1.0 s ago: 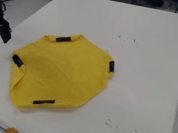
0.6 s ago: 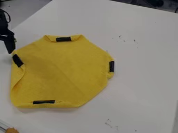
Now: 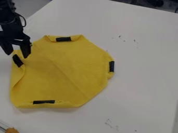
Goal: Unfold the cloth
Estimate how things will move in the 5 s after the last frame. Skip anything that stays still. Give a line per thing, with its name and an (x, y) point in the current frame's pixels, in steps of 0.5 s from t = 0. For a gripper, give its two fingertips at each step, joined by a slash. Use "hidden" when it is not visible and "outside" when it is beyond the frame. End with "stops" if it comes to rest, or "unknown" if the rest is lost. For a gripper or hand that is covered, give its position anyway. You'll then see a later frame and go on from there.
yellow cloth with black tape: (59, 72) (59, 72) (59, 72) (59, 72) (59, 72) (59, 72) (58, 72) (57, 71) (52, 72) (49, 72) (47, 72)
black robot gripper: (8, 55)/(25, 58) (9, 66)/(27, 68) (12, 67)/(26, 69) (16, 67)/(24, 68) (16, 68)/(24, 68) (15, 68)/(24, 69) (14, 67)/(22, 68) (11, 63)/(17, 64) (5, 67)/(11, 67) (0, 70)/(9, 72) outside

